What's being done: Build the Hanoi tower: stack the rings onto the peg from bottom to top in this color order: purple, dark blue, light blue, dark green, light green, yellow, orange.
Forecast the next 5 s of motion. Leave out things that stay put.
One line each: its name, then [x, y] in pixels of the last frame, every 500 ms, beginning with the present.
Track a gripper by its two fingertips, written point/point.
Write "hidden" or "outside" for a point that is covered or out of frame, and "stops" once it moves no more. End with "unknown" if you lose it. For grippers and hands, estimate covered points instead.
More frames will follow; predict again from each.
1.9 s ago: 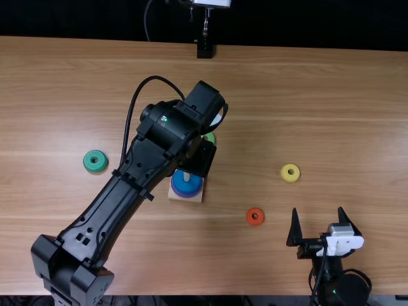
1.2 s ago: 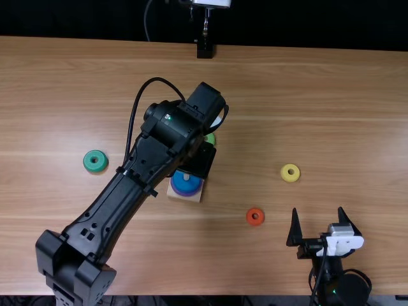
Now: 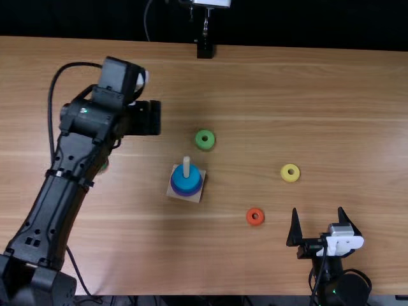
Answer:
robot's left gripper: [110, 115]/[152, 114] [62, 130]/[103, 132] [73, 146]/[111, 148] [76, 162]/[113, 164] [77, 162]/[114, 164] [81, 163]/[110, 165] [83, 159]/[107, 161] [109, 154]/[135, 159] [145, 152]/[172, 157] [158, 153]/[185, 159] [165, 151]/[193, 157]

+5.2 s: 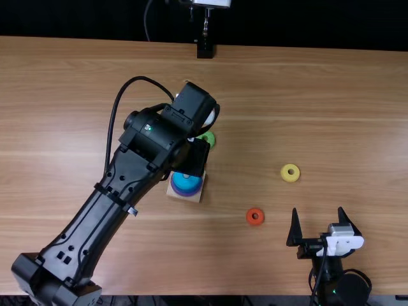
robot's left gripper: [170, 154]/[198, 160] [172, 156]/[200, 162] [173, 155]/[200, 162] [172, 156]/[199, 163] [169, 161]/[195, 167] [171, 164]/[206, 171] [165, 145]/[205, 149] [82, 93]/[130, 86] [61, 200]/[103, 191] [66, 210]/[107, 207] [69, 205]/[111, 208]

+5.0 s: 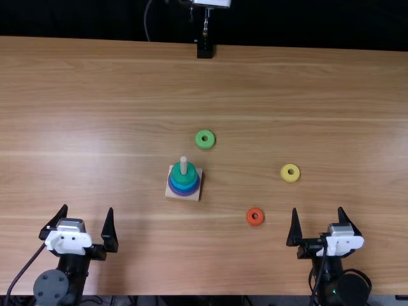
robot's right gripper: [295, 208]/[338, 206] [295, 208]/[338, 206] [295, 208]/[338, 206] [295, 208]/[338, 206] [296, 208]/[340, 206] [317, 178]/[370, 175] [261, 142]/[307, 123] [233, 131]/[270, 115] [204, 131]/[238, 118] [193, 130]/[226, 116] [184, 140]/[216, 127]

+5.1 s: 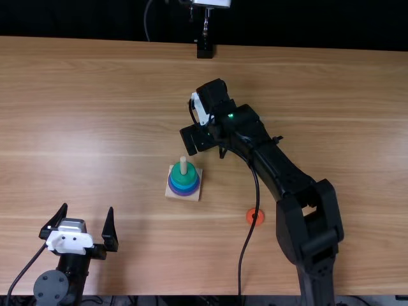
robot's right gripper: [184, 140]/[216, 127] [188, 140]/[219, 127] [187, 140]/[219, 127] [188, 142]/[219, 129] [196, 145]/[215, 137] [192, 141]/[216, 131] [187, 137]/[216, 125] [187, 136]/[213, 125] [194, 139]/[211, 132] [194, 142]/[212, 135] [203, 143]/[223, 135]

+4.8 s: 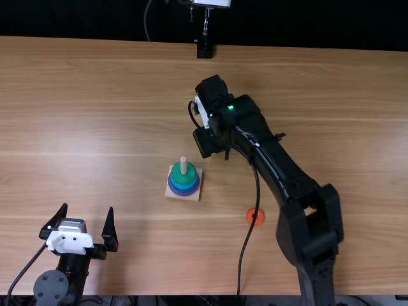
light green ring: hidden hidden hidden [185, 153] [182, 156] [182, 156] [182, 156] [182, 157] hidden hidden [184, 172]
robot's right gripper: [199, 146]/[218, 138] [200, 146]/[220, 133] [192, 150]/[211, 135] [176, 161]/[193, 144] [172, 164]/[190, 146] [172, 163]/[189, 145] [170, 164]/[186, 146] [170, 165]/[187, 147] [172, 169]/[188, 151] [173, 172]/[193, 149] [153, 148]/[180, 119]

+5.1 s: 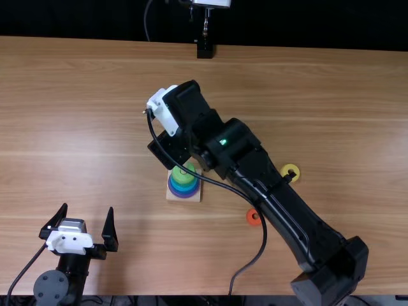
robot's right gripper: [155, 144]/[183, 116] [240, 114]/[280, 99] [272, 134]/[309, 137] [269, 140]/[305, 140] [268, 154]/[304, 153] [271, 161]/[306, 160] [270, 172]/[306, 170] [270, 172]/[304, 171] [278, 172]/[296, 171] [278, 165]/[297, 161] [249, 165]/[267, 156]

